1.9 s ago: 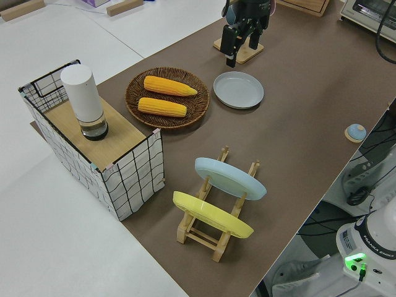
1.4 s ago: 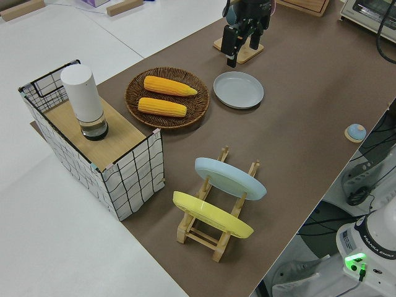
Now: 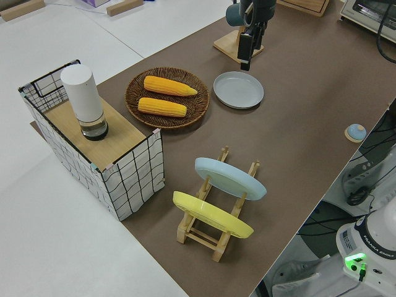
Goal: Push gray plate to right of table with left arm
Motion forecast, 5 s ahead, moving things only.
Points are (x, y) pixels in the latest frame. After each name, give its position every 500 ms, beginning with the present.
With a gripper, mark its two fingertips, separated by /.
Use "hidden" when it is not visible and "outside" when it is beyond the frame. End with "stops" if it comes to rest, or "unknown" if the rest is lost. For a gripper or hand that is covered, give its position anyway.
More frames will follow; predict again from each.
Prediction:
gray plate: (238, 90) (238, 90) (238, 90) (238, 90) (238, 90) (238, 90) (238, 90) (239, 90) (244, 90) (251, 89) (268, 82)
black robot gripper: (245, 69)/(257, 48) (249, 74)/(256, 53) (250, 85)/(254, 65) (250, 97)/(253, 77) (249, 108)/(251, 89) (248, 112)/(249, 94) (246, 115)/(248, 98) (245, 117)/(247, 102) (248, 113)/(248, 104) (253, 108)/(254, 104) (272, 100)/(273, 97)

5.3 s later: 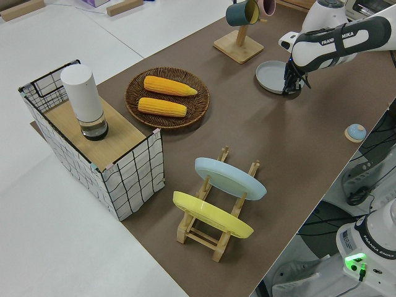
gray plate: (279, 77) (295, 71) (310, 65) (325, 59) (328, 57) (332, 55) stops
black robot gripper: (285, 95)/(285, 92) (302, 88)/(302, 85) (319, 81)/(318, 78) (334, 74)/(334, 71) (338, 75)/(335, 68) (342, 75)/(337, 66) (345, 74)/(339, 62) (348, 68)/(341, 55) (349, 61)/(343, 47) (342, 44)/(341, 31) (318, 35)/(324, 23)

